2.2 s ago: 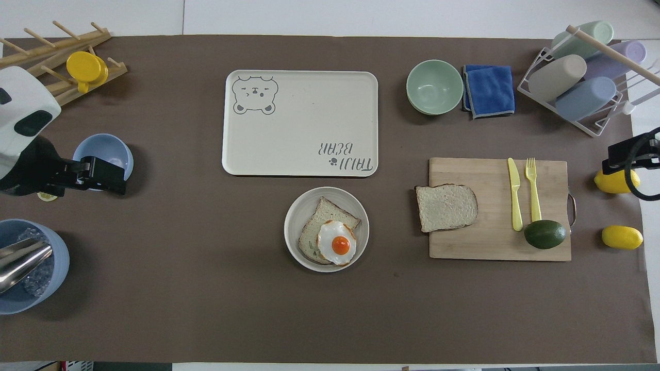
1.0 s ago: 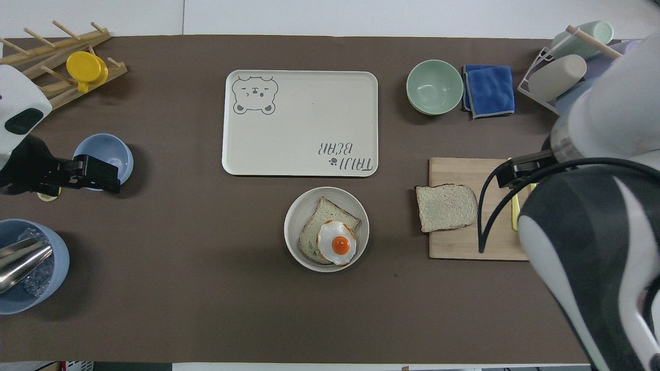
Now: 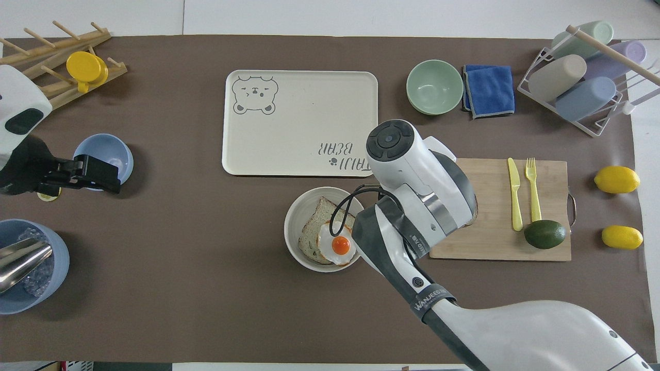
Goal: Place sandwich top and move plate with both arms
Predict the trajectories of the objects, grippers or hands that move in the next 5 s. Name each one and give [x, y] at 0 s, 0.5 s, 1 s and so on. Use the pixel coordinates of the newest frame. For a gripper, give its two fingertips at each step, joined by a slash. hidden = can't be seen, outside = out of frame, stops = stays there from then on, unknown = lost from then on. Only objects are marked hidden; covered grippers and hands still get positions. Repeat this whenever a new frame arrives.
plain bread slice: [447, 207] [447, 207] [447, 207] [440, 205] [397, 205] [348, 211] [333, 219] hidden [330, 222] stops
robot's left gripper: [114, 185]/[56, 188] [114, 185]/[56, 188] [114, 185]/[56, 188] [114, 185]/[56, 188] [114, 185]/[56, 188] [111, 184]/[53, 188] [96, 182]/[37, 188] [96, 177]/[38, 183] [109, 181]/[54, 187] [185, 194]/[138, 196] [270, 212]/[229, 215]
robot's right gripper: [438, 209]/[400, 208] [437, 221]/[405, 220] [447, 225]/[419, 226] [433, 225]/[426, 226] [399, 221]/[394, 222] [342, 237]/[337, 238] [326, 244]/[321, 245] [329, 237]/[300, 240] [436, 177]/[388, 175] [567, 174]/[512, 168] [645, 170]/[588, 167]

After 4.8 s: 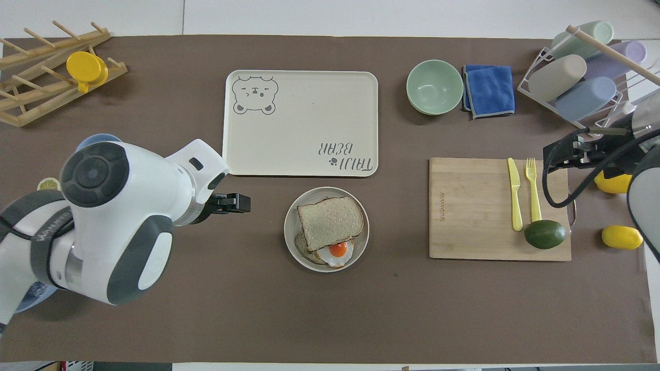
plain bread slice: [330, 222] [330, 222] [330, 222] [330, 222] [330, 222] [331, 222] [329, 216] [320, 195] [317, 166] [305, 120] [307, 104]
round white plate: [326, 229] [326, 229] [326, 229] [326, 229] [326, 229] [328, 229] [326, 225] [316, 205] [315, 178] [305, 133] [307, 115]
bread slice with egg topping: [326, 232] [326, 232] [326, 232] [326, 232] [326, 232] [327, 232] [325, 228] [315, 208] [314, 182] [304, 137] [307, 119]
fried egg: [334, 246] [334, 246] [334, 246] [334, 246] [334, 246] [335, 246] [333, 242] [327, 221] [328, 193] [318, 147] [320, 128]
robot's left gripper: [234, 203]/[191, 205] [286, 218]/[247, 221] [293, 228]/[261, 233] [297, 229]/[273, 233] [297, 231]/[283, 233] [291, 231]/[289, 231] [288, 229]/[286, 229] [277, 213]/[276, 213] [272, 184]/[270, 185] [261, 146]/[260, 147] [269, 127]/[268, 128]
robot's right gripper: [603, 172]/[546, 167] outside/[607, 168] [659, 169]/[601, 168] stops

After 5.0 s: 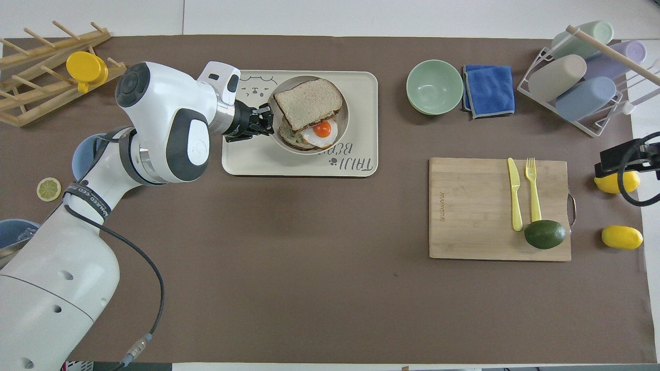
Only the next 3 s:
robot's left gripper: [270, 127]/[268, 128] [267, 127]/[266, 128] [269, 124]/[250, 132] [209, 109]/[170, 123] [148, 134]/[98, 146] [125, 191]/[68, 197] [124, 187]/[67, 193]

